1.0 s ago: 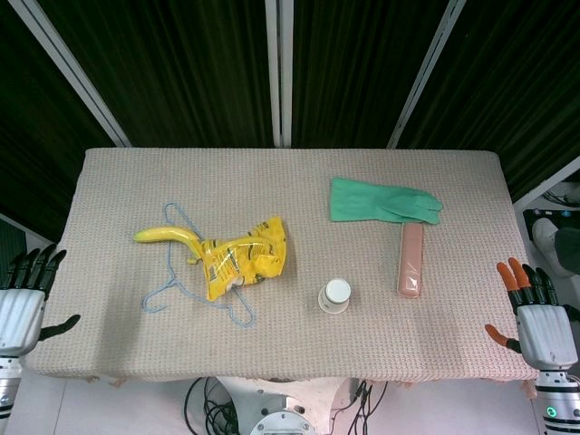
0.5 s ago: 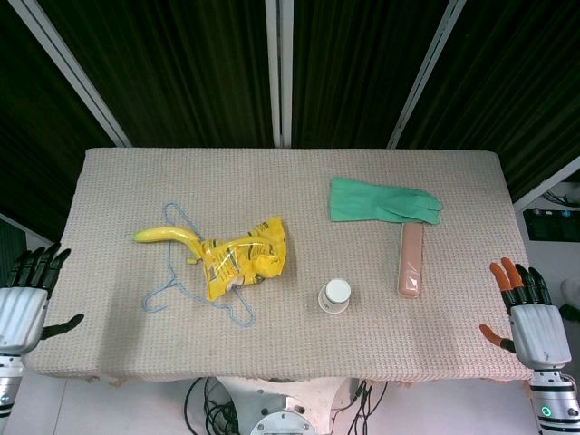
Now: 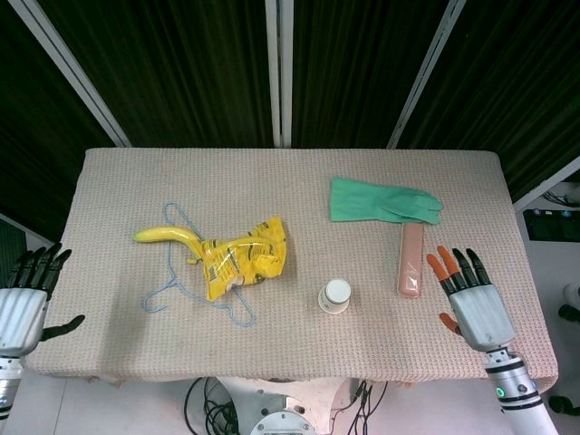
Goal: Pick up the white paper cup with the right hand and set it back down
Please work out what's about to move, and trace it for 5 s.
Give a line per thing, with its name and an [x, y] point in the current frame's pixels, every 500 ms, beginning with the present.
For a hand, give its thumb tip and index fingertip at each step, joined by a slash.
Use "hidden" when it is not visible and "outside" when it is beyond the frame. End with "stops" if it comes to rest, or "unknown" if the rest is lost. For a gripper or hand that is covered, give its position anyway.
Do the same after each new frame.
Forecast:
white paper cup: [333, 296] [333, 296] hidden [329, 289] [332, 277] [352, 256] [347, 242] [347, 242] [341, 244] [334, 251] [337, 267]
right robot hand: [441, 314]/[429, 256] [343, 305]/[321, 273] [333, 306]/[314, 284] [336, 301]/[322, 274] [336, 291]/[333, 262] [356, 286]/[358, 226] [363, 273]/[342, 218] [351, 265]/[335, 222] [340, 260]/[330, 228] [333, 264]/[327, 236] [336, 280]/[335, 249]

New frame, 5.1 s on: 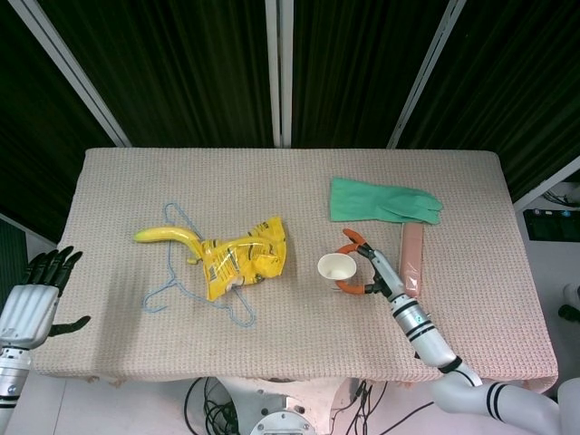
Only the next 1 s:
white paper cup: [337, 270] [339, 283] [345, 281]
right robot hand: [337, 283]/[337, 252] [341, 296]/[338, 266] [356, 305]/[359, 243]

